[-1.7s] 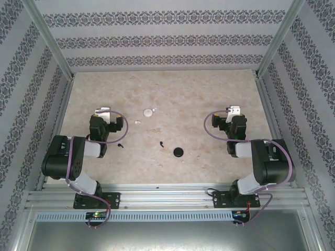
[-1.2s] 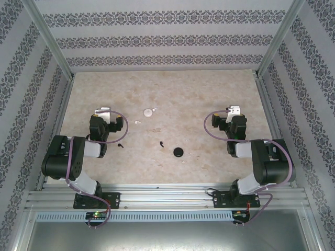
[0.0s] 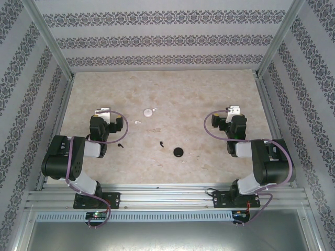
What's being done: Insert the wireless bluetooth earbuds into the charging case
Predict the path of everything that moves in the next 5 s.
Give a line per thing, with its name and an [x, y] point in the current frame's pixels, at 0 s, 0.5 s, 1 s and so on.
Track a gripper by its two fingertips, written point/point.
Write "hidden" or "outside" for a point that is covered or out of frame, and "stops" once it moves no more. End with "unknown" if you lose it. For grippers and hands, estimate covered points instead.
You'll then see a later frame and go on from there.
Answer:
robot's left gripper: [100, 115]/[118, 116] [92, 104]/[111, 102] [114, 123]/[130, 122] [126, 139]/[141, 140] [128, 142]/[143, 143] [128, 141]/[143, 142] [132, 133]/[145, 136] [158, 123]/[171, 134] [168, 111]/[179, 119] [174, 111]/[179, 115] [173, 109]/[174, 110]
robot's right gripper: [217, 114]/[234, 114] [205, 105]/[224, 103] [184, 140]/[200, 138] [177, 149]/[192, 145] [170, 154]/[184, 148] [174, 155]/[183, 152] [172, 145]/[181, 145] [172, 114]/[180, 118] [172, 112]/[179, 117] [172, 112]/[178, 117] [184, 102]/[192, 108]

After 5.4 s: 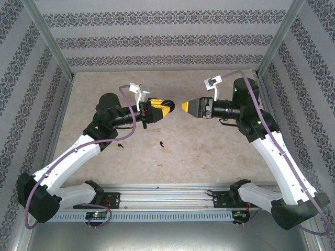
black round charging case: [168, 106] [170, 112] [170, 113] [170, 110] [173, 105] [173, 104] [170, 106] [169, 107] [167, 110] [158, 112] [139, 107]
robot's left gripper: [168, 106]/[168, 107] [172, 112]/[172, 113] [172, 113]/[172, 114] [170, 107]/[170, 110] [162, 99]/[164, 105] [165, 106]/[167, 111] [167, 106]/[168, 111] [168, 106]/[169, 109] [165, 112]/[165, 112] [161, 117]/[161, 117] [139, 110]/[139, 110]
robot's right gripper: [182, 106]/[187, 106] [175, 112]/[178, 109] [172, 112]/[174, 110] [171, 108]/[172, 107] [178, 102]/[179, 102] [176, 102]/[177, 101] [173, 104]/[174, 103] [172, 105]/[173, 104] [169, 107]/[171, 106] [168, 106]/[171, 105] [171, 105]/[176, 105]

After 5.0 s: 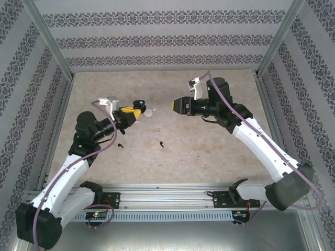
black round charging case: [139, 107] [109, 111] [98, 128] [98, 138] [97, 142] [98, 143] [98, 143] [98, 143] [99, 144] [108, 143] [128, 141]
robot's left gripper: [138, 110]/[138, 110] [109, 114]/[109, 114] [99, 132]/[99, 132] [99, 141]/[99, 141] [98, 146]/[98, 146] [99, 146]/[99, 146] [99, 146]/[99, 146] [99, 146]/[99, 146] [99, 146]/[99, 146] [105, 147]/[105, 147] [120, 139]/[120, 139]
robot's right gripper: [171, 106]/[176, 106] [144, 126]/[151, 125] [117, 140]/[123, 137] [113, 139]/[119, 135] [118, 143]/[124, 138] [117, 144]/[123, 139] [118, 145]/[123, 140] [119, 148]/[123, 142] [120, 149]/[122, 146] [131, 146]/[132, 144] [147, 128]/[149, 127]

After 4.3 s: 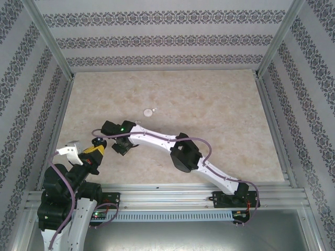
black round charging case: [99, 144] [120, 142] [141, 140] [161, 139] [168, 136] [167, 134] [168, 138] [168, 140] [169, 140] [168, 141] [170, 143]
robot's left gripper: [100, 146]/[100, 146] [114, 144]/[114, 144] [125, 132]/[125, 132] [159, 140]/[159, 140] [166, 138]/[166, 138] [164, 136]/[164, 136] [165, 141]/[165, 141] [165, 142]/[165, 142] [166, 142]/[166, 142] [166, 143]/[166, 143] [166, 146]/[166, 146]
robot's right gripper: [124, 148]/[126, 147] [138, 135]/[140, 134] [162, 118]/[165, 118] [182, 135]/[185, 135] [182, 139]/[187, 139] [182, 136]/[189, 135] [182, 135]/[189, 134] [182, 138]/[189, 137] [182, 141]/[187, 140] [184, 140]/[186, 140] [184, 127]/[185, 126]

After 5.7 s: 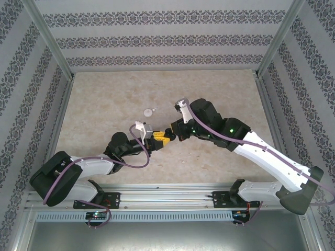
black round charging case: [170, 134] [168, 134] [167, 134] [166, 134] [166, 133] [166, 133] [164, 132] [159, 131] [150, 134] [144, 139] [144, 141]
black earbud: hidden hidden hidden hidden hidden hidden hidden [160, 130] [152, 133] [146, 138] [146, 140]
robot's left gripper: [168, 137]/[168, 137] [167, 135]/[167, 135] [165, 136]/[165, 136] [165, 137]/[165, 137] [165, 136]/[165, 136] [165, 136]/[165, 136] [164, 135]/[164, 135] [157, 134]/[157, 134] [148, 137]/[148, 137] [143, 143]/[143, 143] [142, 144]/[142, 144]
robot's right gripper: [172, 125]/[173, 125] [169, 128]/[169, 128] [167, 129]/[168, 128] [165, 131]/[166, 131] [166, 132]/[166, 132] [163, 134]/[168, 131] [162, 134]/[170, 129] [168, 129]/[177, 125] [181, 131]/[190, 131] [171, 138]/[179, 138] [157, 138]/[164, 137]

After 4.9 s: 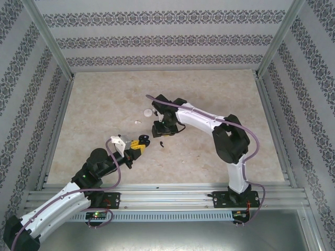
black round charging case: [144, 141] [144, 142] [143, 143] [143, 143] [143, 143] [144, 143] [150, 137] [158, 129] [158, 124] stops
black earbud: [146, 140] [145, 141] [145, 142] [145, 142] [145, 142] [145, 142] [152, 136] [159, 128] [159, 123] stops
black earbud: [162, 144] [162, 144] [162, 144] [162, 143] [163, 142] [163, 140] hidden hidden hidden [161, 120] [159, 120]
robot's left gripper: [143, 144]/[143, 144] [142, 145]/[142, 145] [142, 146]/[142, 146] [142, 146]/[142, 146] [141, 147]/[141, 147] [142, 147]/[142, 147] [149, 143]/[149, 143] [156, 132]/[156, 132] [156, 128]/[156, 128] stops
robot's right gripper: [157, 136]/[164, 135] [158, 141]/[165, 139] [156, 142]/[163, 140] [158, 143]/[163, 142] [160, 143]/[163, 142] [163, 140]/[165, 140] [167, 125]/[169, 125] [173, 115]/[175, 115] [164, 115]/[166, 114] [164, 119]/[165, 119] [162, 118]/[163, 118]

